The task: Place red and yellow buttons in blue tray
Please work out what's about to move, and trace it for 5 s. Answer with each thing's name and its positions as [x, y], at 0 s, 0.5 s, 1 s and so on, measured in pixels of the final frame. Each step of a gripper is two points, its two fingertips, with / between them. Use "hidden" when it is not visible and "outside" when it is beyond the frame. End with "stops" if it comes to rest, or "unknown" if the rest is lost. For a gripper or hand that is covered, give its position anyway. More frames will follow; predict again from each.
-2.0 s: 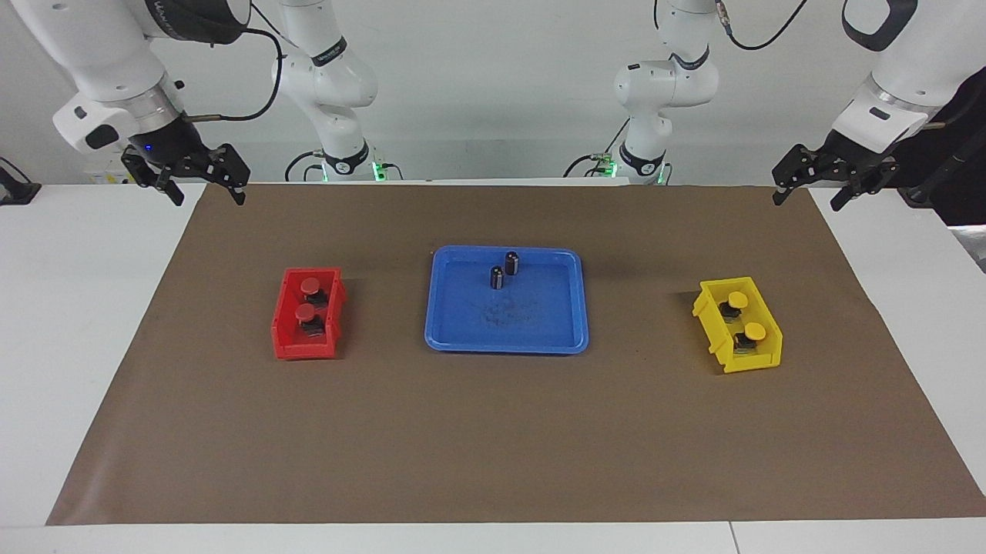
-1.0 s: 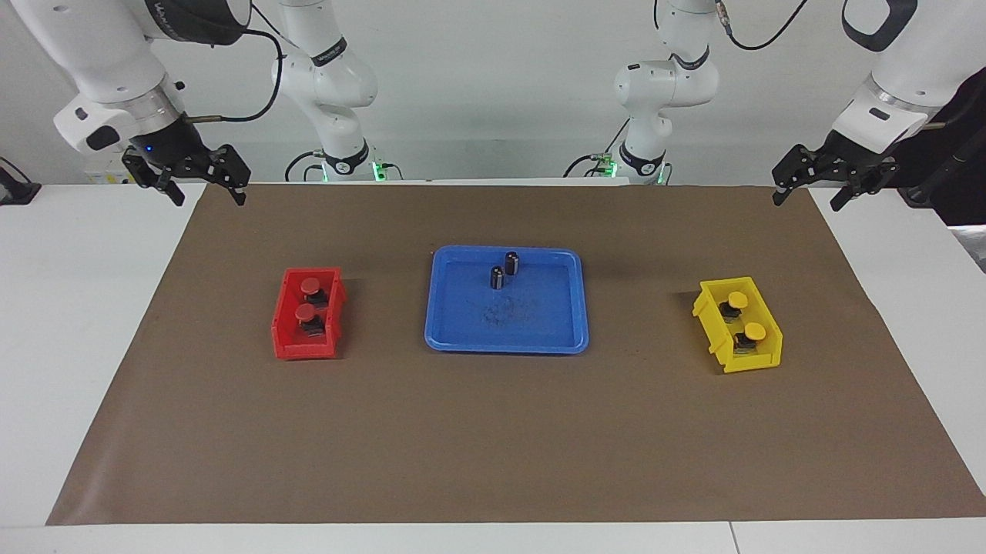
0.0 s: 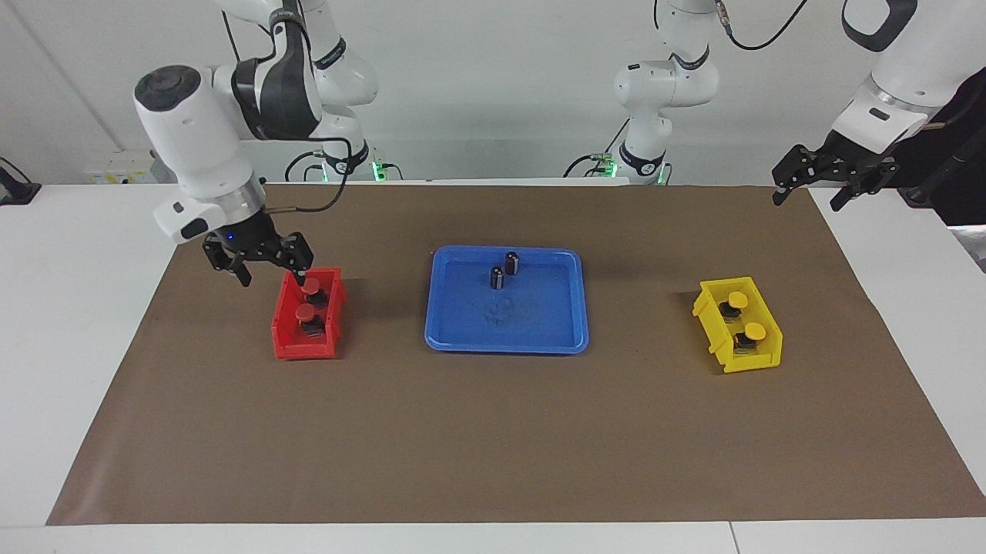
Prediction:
red push button: [310, 319] [310, 319] [310, 319] [310, 319] [310, 319] [310, 319] [302, 313] [315, 295] [463, 301] [500, 303] [496, 308]
robot's right gripper: [251, 290]/[300, 290] [278, 320]/[312, 320] [284, 316]/[317, 316] [287, 316]/[319, 316] [289, 315]/[320, 315] [294, 316]/[319, 315] [291, 311]/[310, 311] [311, 287]/[334, 287] [458, 297]/[479, 299] [492, 299]/[511, 302] [482, 304]/[510, 307]

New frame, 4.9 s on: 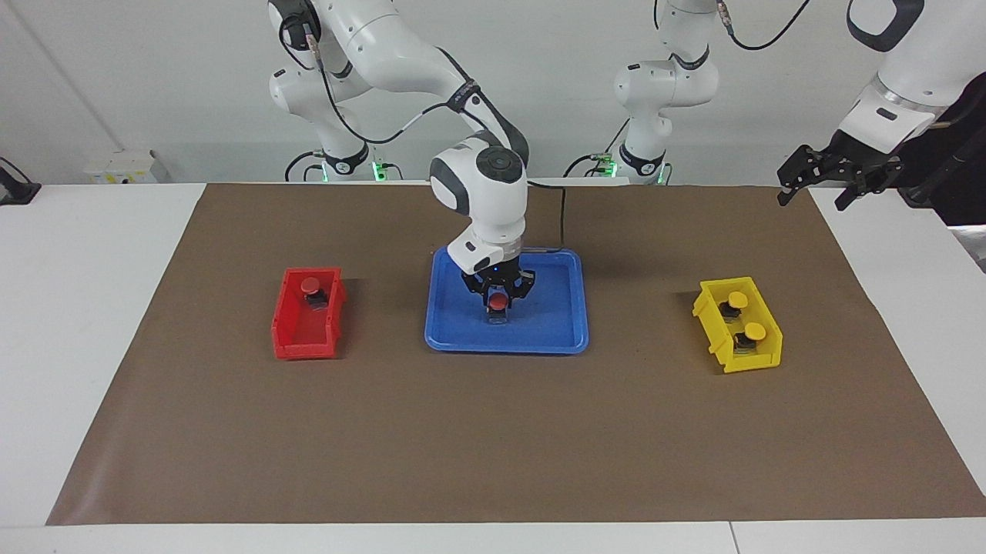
yellow push button: [750, 337] [750, 337] [750, 337] [750, 337] [750, 337] [750, 337] [742, 335] [657, 317] [580, 301] [535, 298] [528, 302]
robot's left gripper: [785, 202]/[839, 206] [794, 219]/[847, 222] [772, 297]/[807, 297] [759, 329]/[787, 325] [750, 334]/[776, 330] [746, 344]/[770, 341] [757, 341]/[774, 339] [706, 319]/[725, 315] [560, 303]/[577, 299] [529, 304]/[546, 300] [522, 313]/[538, 309]
robot's right gripper: [486, 304]/[508, 306] [380, 299]/[425, 304] [277, 281]/[322, 279] [276, 285]/[313, 283] [286, 292]/[318, 290] [291, 291]/[321, 289] [298, 292]/[327, 289] [301, 291]/[324, 290] [299, 286]/[318, 284] [280, 279]/[302, 277] [319, 281]/[341, 281]

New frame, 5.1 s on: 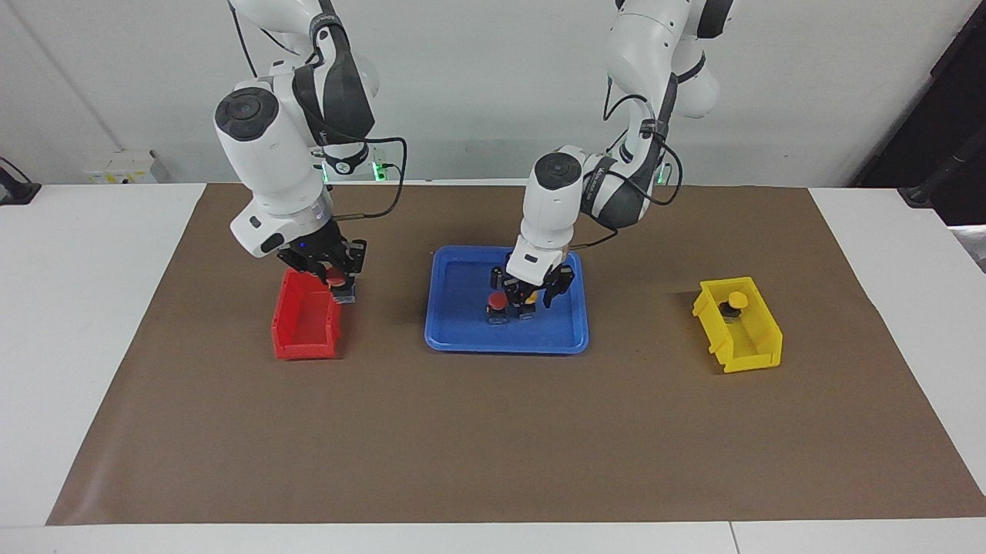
red push button: [340, 288] [389, 297] [447, 302] [455, 306] stops
yellow push button: [733, 305] [733, 305] [733, 305] [733, 305] [733, 305] [733, 305] [733, 305] [742, 303] [691, 291] [601, 296] [566, 305]
robot's left gripper: [520, 314]/[542, 308] [557, 295]/[601, 285] [713, 267]/[764, 266] [751, 297]/[797, 295] [736, 307]/[767, 305] [724, 305]/[754, 303] [726, 306]/[755, 304] [736, 308]/[754, 307] [720, 279]/[740, 275] [574, 295]/[591, 291] [561, 307]/[578, 302]
robot's right gripper: [327, 281]/[349, 281] [380, 290]/[402, 291] [444, 298]/[463, 299] [445, 303]/[463, 304] [438, 301]/[470, 302] [293, 262]/[344, 271] [205, 201]/[260, 209] [212, 196]/[268, 201] stops

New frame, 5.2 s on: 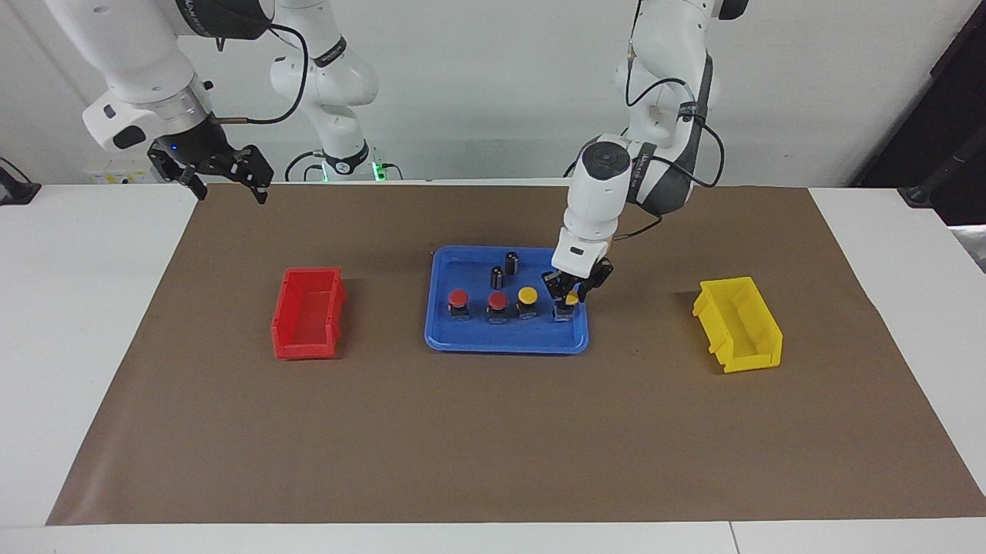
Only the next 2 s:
robot's left gripper: [561, 307]/[578, 302] [554, 307]/[575, 302] [560, 301]/[600, 290] [675, 260]/[723, 258] [741, 205]/[792, 206]

